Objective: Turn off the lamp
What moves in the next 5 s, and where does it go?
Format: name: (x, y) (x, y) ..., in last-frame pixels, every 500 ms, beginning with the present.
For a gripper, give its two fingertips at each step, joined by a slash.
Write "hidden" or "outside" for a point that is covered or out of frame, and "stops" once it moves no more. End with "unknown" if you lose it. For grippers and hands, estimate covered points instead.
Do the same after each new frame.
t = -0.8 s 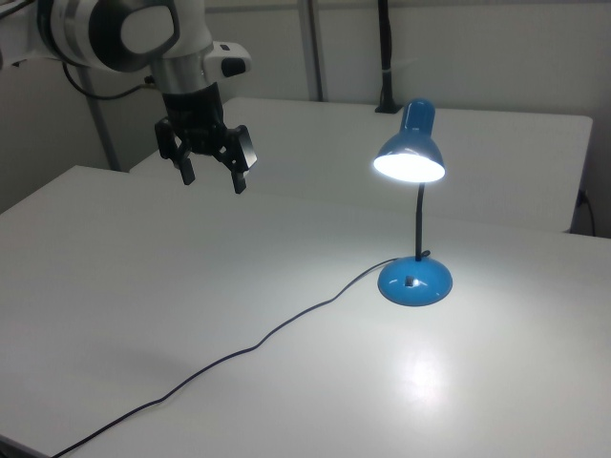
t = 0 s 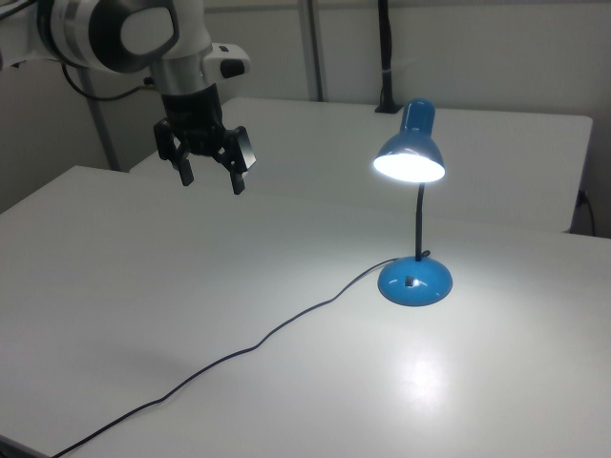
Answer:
gripper: (240, 191)/(193, 184) (249, 194)/(199, 191) (325, 227)/(275, 227) (360, 266)/(342, 266) (393, 276)/(393, 276) (406, 283)/(406, 283) (417, 290)/(416, 290) (418, 289)/(418, 289) (419, 284)/(419, 284) stops

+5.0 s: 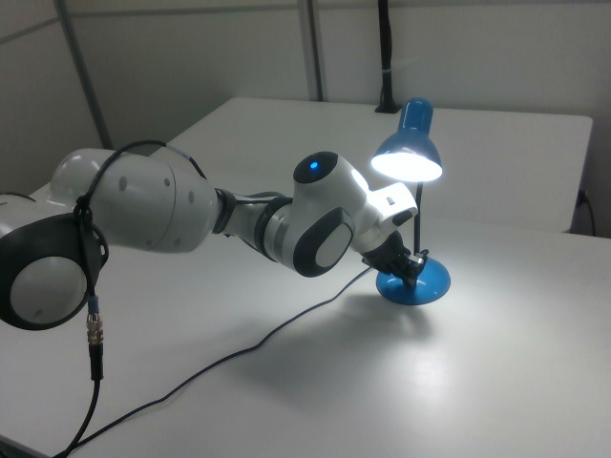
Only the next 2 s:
gripper: (415, 283)/(414, 283) (413, 280)/(413, 280) (407, 286)/(406, 286) (385, 297)/(378, 295) (295, 244)/(251, 236)

